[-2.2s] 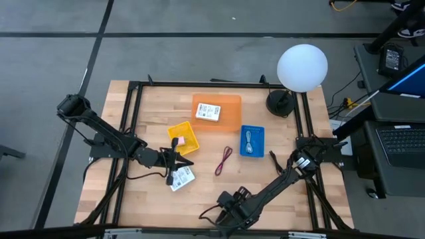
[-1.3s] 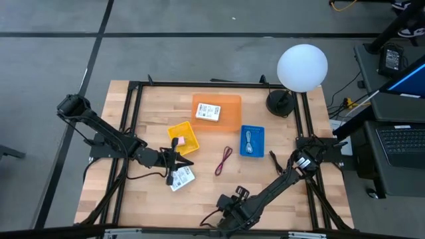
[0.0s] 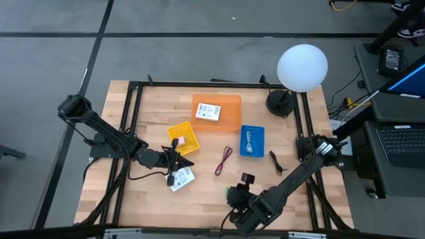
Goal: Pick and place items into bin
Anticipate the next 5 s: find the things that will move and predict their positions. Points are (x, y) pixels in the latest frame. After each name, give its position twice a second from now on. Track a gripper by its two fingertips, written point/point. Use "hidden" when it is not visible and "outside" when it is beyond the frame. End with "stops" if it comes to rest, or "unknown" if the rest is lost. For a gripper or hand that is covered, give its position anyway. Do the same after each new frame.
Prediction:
green charger plug: (228, 191) (228, 188) (228, 169) (225, 163) (223, 156) (221, 149) (220, 146) (220, 147) (220, 147) (220, 147) (215, 146)
robot's left gripper: (194, 164)/(194, 165) (195, 165)/(195, 165) (196, 158)/(196, 160) (196, 152)/(197, 163) (197, 149)/(198, 160) (209, 140)/(210, 152) (220, 141)/(220, 152) (221, 142)/(221, 153) (221, 143)/(221, 152) stops
robot's right gripper: (229, 195)/(231, 189) (229, 191)/(230, 185) (229, 173)/(229, 167) (224, 164)/(224, 159) (223, 162)/(222, 156) (221, 153)/(221, 147) (221, 152)/(221, 146) (221, 152)/(220, 146) (221, 152)/(220, 146) (221, 152)/(220, 145) (221, 155)/(220, 141)

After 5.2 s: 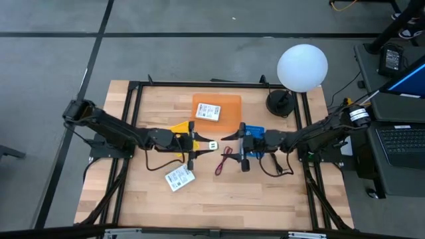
green charger plug: (213, 145) (199, 142) (186, 136) (178, 135) (179, 136) (181, 137) hidden hidden hidden hidden hidden
robot's left gripper: (214, 143)/(214, 150) (200, 138)/(201, 145) (184, 132)/(186, 138) (177, 133)/(180, 138) (177, 137)/(180, 142) (181, 135)/(183, 141) (182, 139)/(185, 145) (185, 141)/(187, 146) (184, 141)/(187, 148) (186, 142)/(187, 149) (190, 138)/(191, 145)
robot's right gripper: (222, 154)/(221, 141) (227, 149)/(227, 143) (227, 146)/(227, 146) (227, 145)/(227, 145) (227, 141)/(227, 141) stops

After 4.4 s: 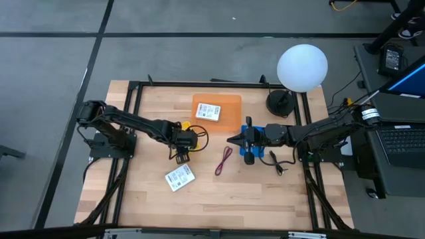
robot's left gripper: (184, 142)/(186, 149) (189, 140)/(190, 147) (195, 143)/(195, 145) (190, 145)/(190, 145) (188, 144)/(188, 144) (188, 144)/(188, 144) (188, 140)/(188, 140) stops
robot's right gripper: (227, 140)/(227, 140) (227, 141)/(227, 141) (228, 146)/(228, 146) (232, 147)/(232, 147) (251, 144)/(251, 144) (267, 147)/(267, 147) (274, 154)/(274, 153) (274, 160)/(279, 155) (275, 163)/(281, 157) (277, 161)/(281, 158) (279, 160)/(280, 159)

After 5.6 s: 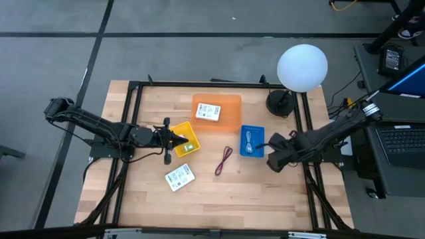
black coiled cable: (283, 157) hidden hidden hidden hidden (252, 144) stops
robot's right gripper: (277, 152)/(278, 152) (263, 148)/(263, 148) (258, 142)/(258, 142) (250, 138)/(250, 138) (248, 138)/(248, 138) (247, 139)/(247, 138) (247, 139)/(249, 138) (242, 137)/(245, 134) (227, 151)/(228, 147) (222, 163)/(222, 158) (225, 169)/(222, 159)

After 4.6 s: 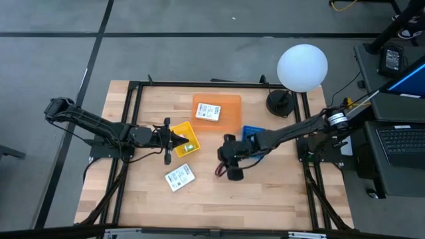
red coiled cable: (224, 161) (224, 161) (224, 161) (223, 161) (222, 161) (221, 160) (220, 159) (219, 159) (224, 156) (244, 141) (252, 137)
robot's right gripper: (220, 166)/(220, 159) (227, 165)/(225, 156) (225, 165)/(222, 157) (224, 162)/(222, 154) (225, 162)/(223, 156) (224, 160)/(224, 160) (222, 163)/(222, 163) (223, 163)/(223, 163) (228, 157)/(228, 157) (247, 145)/(247, 145) (256, 140)/(256, 140)

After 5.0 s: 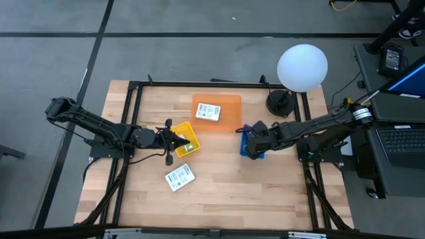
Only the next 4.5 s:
robot's left gripper: (190, 142)/(190, 142) (190, 142)/(190, 142) (190, 142)/(190, 142) (190, 142)/(190, 142) (190, 142)/(190, 142) (190, 142)/(190, 142) (190, 146)/(190, 147) (184, 166)/(184, 166) (182, 169)/(182, 170) (176, 174)/(176, 174)
robot's right gripper: (256, 140)/(256, 140) (254, 139)/(254, 139) (254, 141)/(254, 141) (254, 143)/(254, 143) (253, 144)/(256, 143) (248, 142)/(251, 139) (236, 146)/(236, 145) (228, 153)/(228, 153) (217, 163)/(217, 163) (214, 164)/(214, 164)

